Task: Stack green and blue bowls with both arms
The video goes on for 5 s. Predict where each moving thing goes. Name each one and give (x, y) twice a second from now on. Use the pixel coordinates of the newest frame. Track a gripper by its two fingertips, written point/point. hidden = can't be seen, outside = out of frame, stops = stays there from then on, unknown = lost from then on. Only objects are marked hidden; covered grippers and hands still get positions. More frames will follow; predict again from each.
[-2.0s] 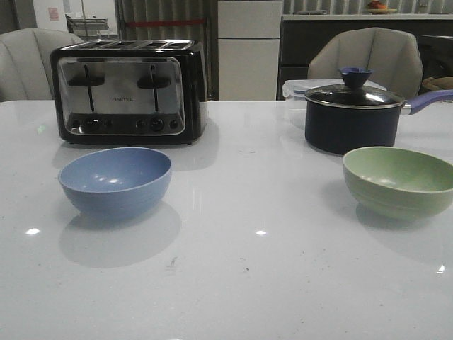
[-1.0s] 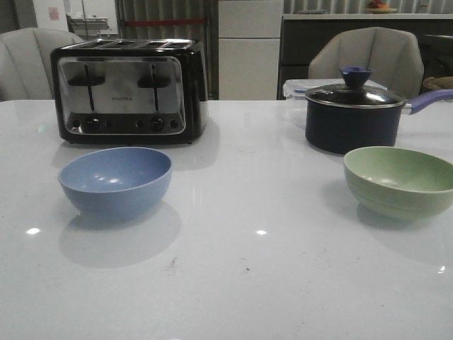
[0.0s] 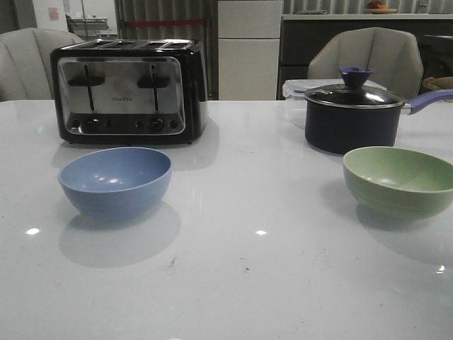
green bowl: (401, 183) (401, 183) (401, 183) (400, 183) (380, 187) (301, 203) (222, 220) stops
robot's left gripper: outside outside outside outside outside outside outside outside outside outside/(7, 121) (38, 162)/(71, 164)
robot's right gripper: outside outside outside (436, 183)/outside (443, 181)/outside (289, 185)/(303, 184) (250, 194)/(281, 190) (306, 88)/(341, 83) (448, 92)/outside outside outside

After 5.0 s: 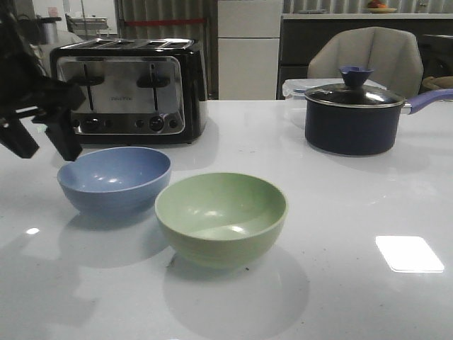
blue bowl: (115, 183) (115, 156) (115, 128) (196, 137) (220, 185) (221, 198) stops
robot's left gripper: (38, 162)/(71, 164) (69, 187)/(85, 188) (67, 138)/(76, 138) (160, 119)/(169, 120) (181, 177)/(189, 179) (177, 181)/(200, 187) (126, 88)/(153, 94) outside outside outside outside

